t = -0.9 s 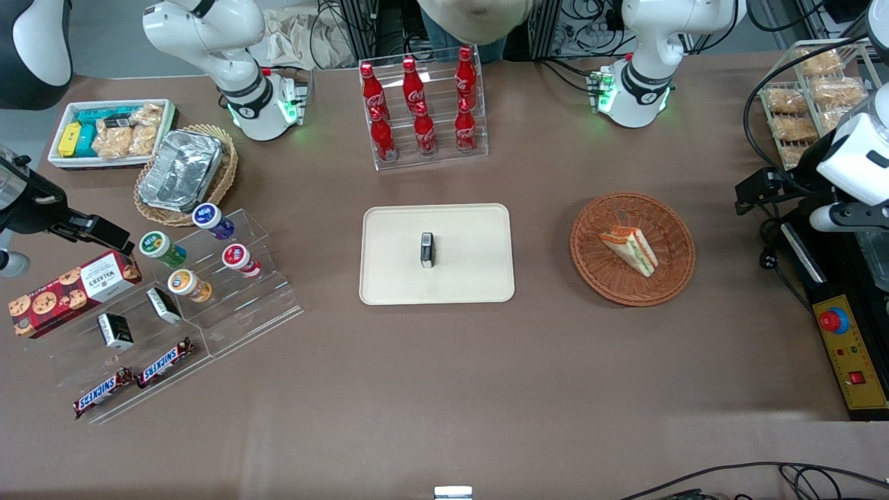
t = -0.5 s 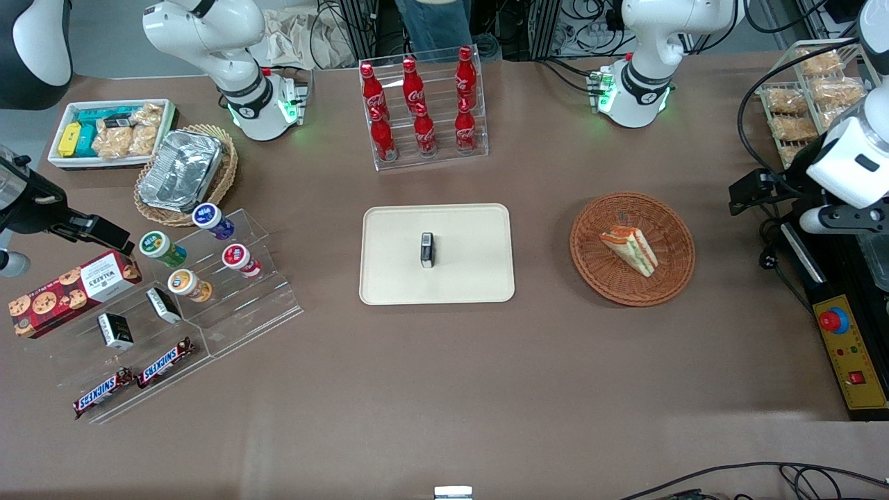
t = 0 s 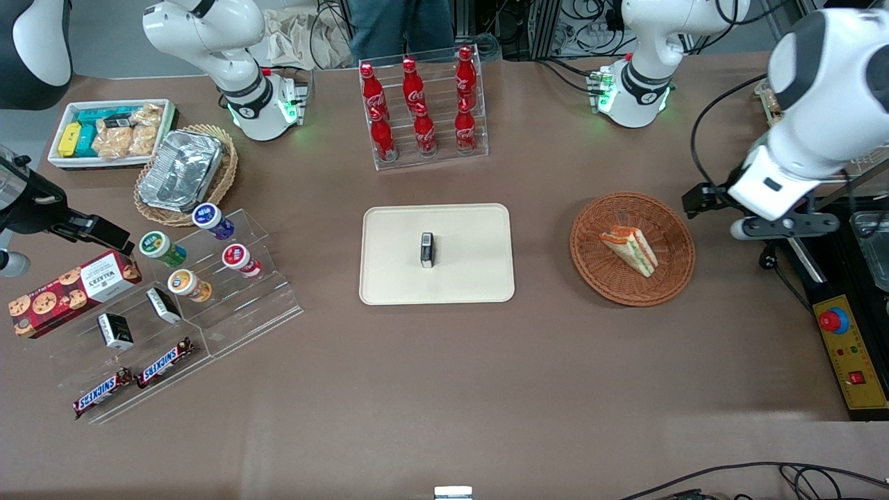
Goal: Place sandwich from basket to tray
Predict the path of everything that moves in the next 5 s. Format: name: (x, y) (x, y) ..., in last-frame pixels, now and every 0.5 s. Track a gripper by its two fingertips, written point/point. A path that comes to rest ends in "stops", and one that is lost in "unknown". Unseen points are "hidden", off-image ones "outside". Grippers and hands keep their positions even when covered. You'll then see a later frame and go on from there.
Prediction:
wrapped triangular sandwich: (631, 250) (631, 250) (631, 250) (631, 250) (630, 250) (629, 251) (639, 238) (651, 227) (605, 222) (551, 238) (506, 257)
gripper: (689, 214)/(740, 211) (654, 216)/(693, 204) (636, 233)/(664, 212) (631, 248)/(654, 223) (619, 256)/(639, 232) (622, 250)/(630, 240) (634, 235)/(639, 230) (652, 221)/(658, 216) (610, 207)/(618, 204) (547, 219)/(554, 217) (494, 237)/(501, 237)

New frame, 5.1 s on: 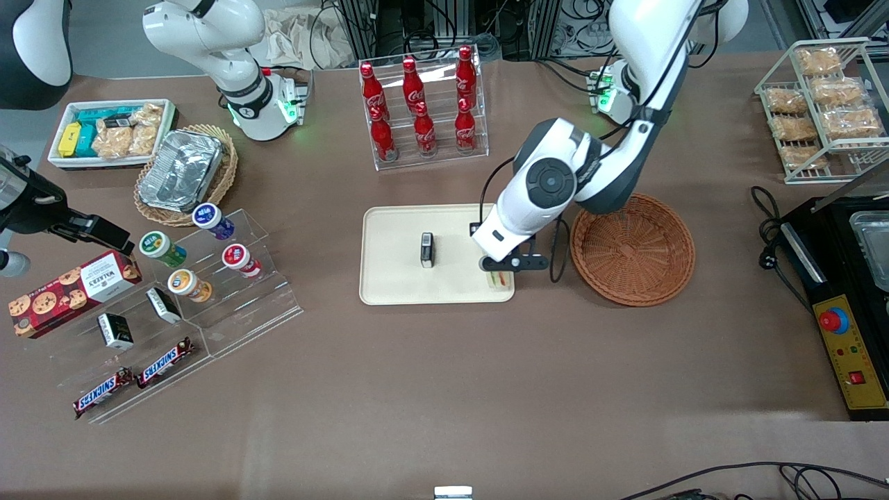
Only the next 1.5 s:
gripper: (489, 240)/(496, 240) (487, 245)/(494, 245) (479, 246)/(504, 246) (541, 245)/(581, 238)

